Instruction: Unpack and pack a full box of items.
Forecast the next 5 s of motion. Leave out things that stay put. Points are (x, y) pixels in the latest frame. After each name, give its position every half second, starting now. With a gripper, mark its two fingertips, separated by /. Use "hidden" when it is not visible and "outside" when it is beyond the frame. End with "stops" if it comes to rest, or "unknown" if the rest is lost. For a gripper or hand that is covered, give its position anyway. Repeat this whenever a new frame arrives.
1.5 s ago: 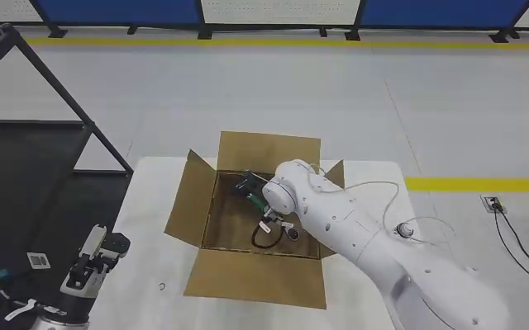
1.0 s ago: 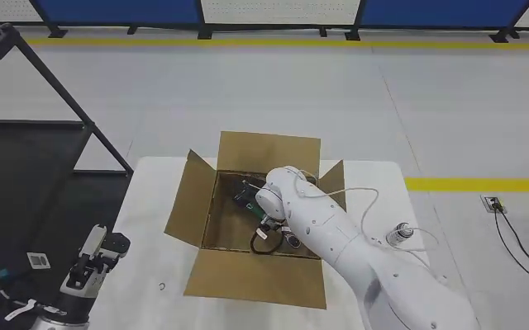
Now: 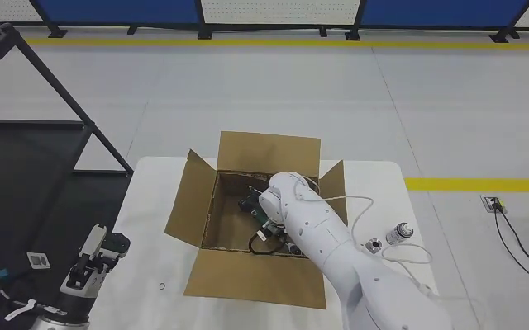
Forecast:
robot's right gripper: (274, 234)/(276, 232) (269, 234)/(278, 226) (259, 216)/(272, 204) (244, 213)/(273, 179) (236, 207)/(267, 172) (246, 225)/(285, 180) (249, 226)/(290, 182) (275, 203)/(326, 161) (359, 201)/(416, 183) (374, 249)/(422, 236) (373, 254)/(421, 239)

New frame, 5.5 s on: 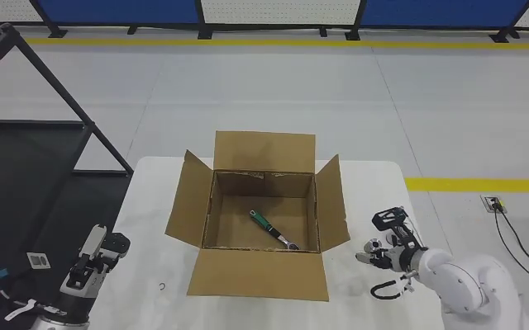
metal socket: (373, 246) (373, 246) (373, 246) (373, 246) (374, 234) (375, 223) (375, 214) (372, 208) (361, 183) hidden hidden
robot's right gripper: (355, 258)/(397, 243) (357, 249)/(397, 241) (363, 246)/(385, 243) (362, 246)/(383, 244) (367, 245)/(378, 244) (375, 221)/(386, 219) (369, 215)/(381, 210) (367, 214)/(379, 209) (339, 185)/(352, 176) (273, 191)/(283, 179) (252, 208)/(260, 198)

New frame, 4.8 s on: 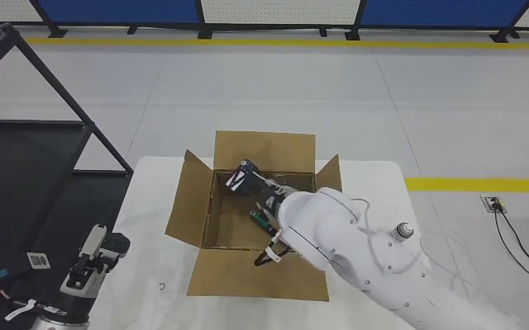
robot's right gripper: (261, 201)/(270, 190) (252, 207)/(261, 197) (254, 209)/(262, 200) (258, 211)/(266, 203) (266, 214)/(273, 206) (267, 215)/(275, 207) (277, 220)/(284, 212) (281, 222)/(289, 214) (277, 223)/(292, 211) (272, 214)/(290, 201) (264, 218)/(299, 191)

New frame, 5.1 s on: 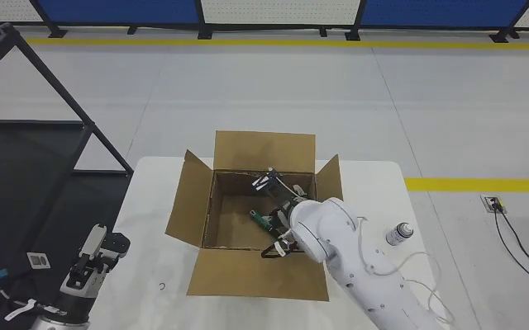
small spray can: (399, 233) (399, 233) (399, 233) (399, 233) (399, 233) (399, 233) (399, 233) (399, 233) (402, 216) (384, 184) (326, 191)
robot's right gripper: (262, 222)/(301, 191) (261, 224)/(301, 192) (296, 197)/(352, 176) (385, 217)/(440, 229) (388, 228)/(437, 245) (382, 227)/(429, 245) (384, 224)/(419, 237) (393, 225)/(410, 232) (395, 209)/(413, 214) (374, 180)/(396, 180) (305, 190)/(326, 179)

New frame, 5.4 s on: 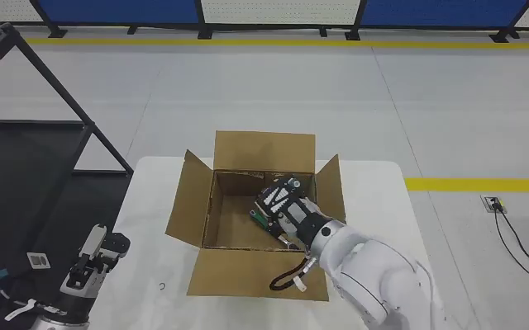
small spray can: (280, 196) (270, 197) (269, 198) (270, 200) stops
robot's right gripper: (257, 203)/(273, 187) (252, 201)/(267, 190) (257, 200)/(271, 190) (257, 203)/(271, 194) (261, 197)/(275, 190) (263, 198)/(276, 192) (259, 201)/(281, 191) (257, 198)/(280, 189) (269, 206)/(321, 185) (323, 211)/(371, 201) (324, 210)/(373, 202)

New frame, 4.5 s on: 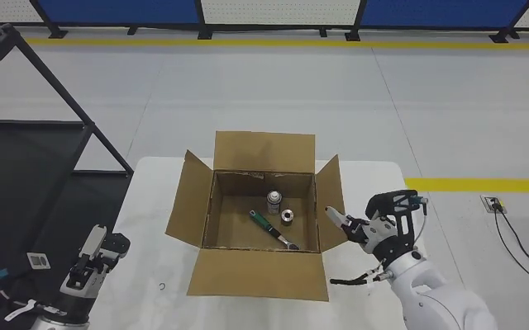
robot's left gripper: (118, 236)/(98, 227) (118, 236)/(98, 227) (118, 236)/(98, 227) (118, 236)/(98, 227) (119, 232)/(104, 221) (134, 224)/(129, 210) (152, 222)/(149, 206) (176, 218)/(180, 203) (197, 223)/(208, 206) (215, 224)/(231, 204) (219, 227)/(239, 208)
robot's right gripper: (323, 211)/(371, 201) (324, 210)/(373, 202) (317, 195)/(362, 191) (320, 208)/(352, 193) (330, 201)/(352, 195) (330, 200)/(345, 194) (324, 208)/(338, 198) (320, 219)/(331, 205) (309, 217)/(313, 204) (292, 214)/(297, 207) (279, 216)/(291, 211)

